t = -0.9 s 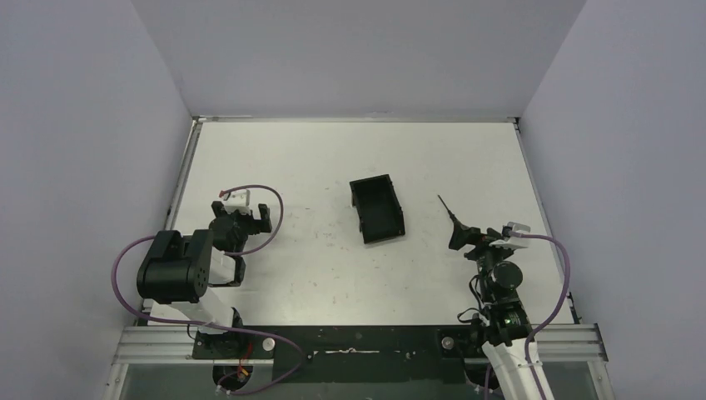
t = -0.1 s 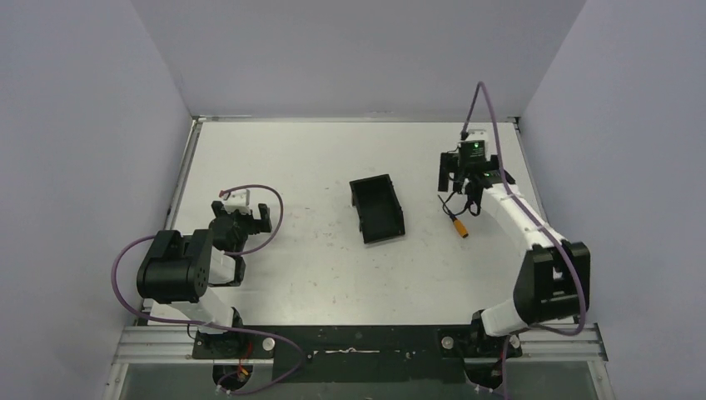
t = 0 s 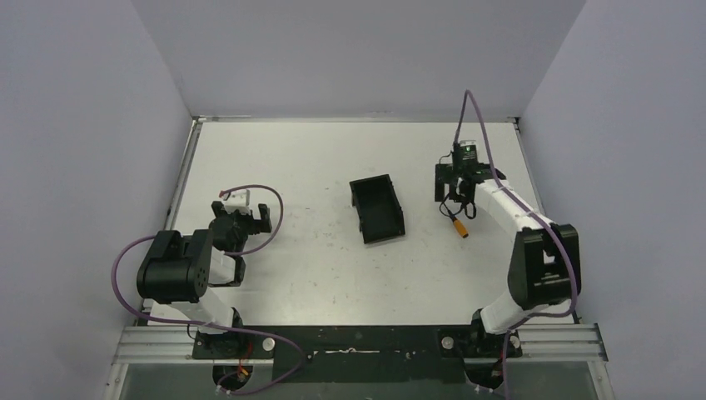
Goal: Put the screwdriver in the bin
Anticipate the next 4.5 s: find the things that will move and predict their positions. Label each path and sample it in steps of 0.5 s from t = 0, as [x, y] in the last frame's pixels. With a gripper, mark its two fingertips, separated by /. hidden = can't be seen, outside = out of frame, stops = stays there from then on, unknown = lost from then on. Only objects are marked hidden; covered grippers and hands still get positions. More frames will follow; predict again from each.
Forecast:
orange-handled screwdriver: [453, 217] [428, 198] [403, 179] [377, 165] [380, 202] [380, 216] stops
right gripper: [439, 199]/[481, 199] [419, 190]/[450, 189] [399, 182]/[418, 178] [378, 176]/[388, 171] [376, 205]/[385, 200] [364, 207]/[388, 199] [359, 188]/[401, 170] [410, 183]/[460, 177] [449, 199]/[500, 208] [460, 204]/[511, 220]

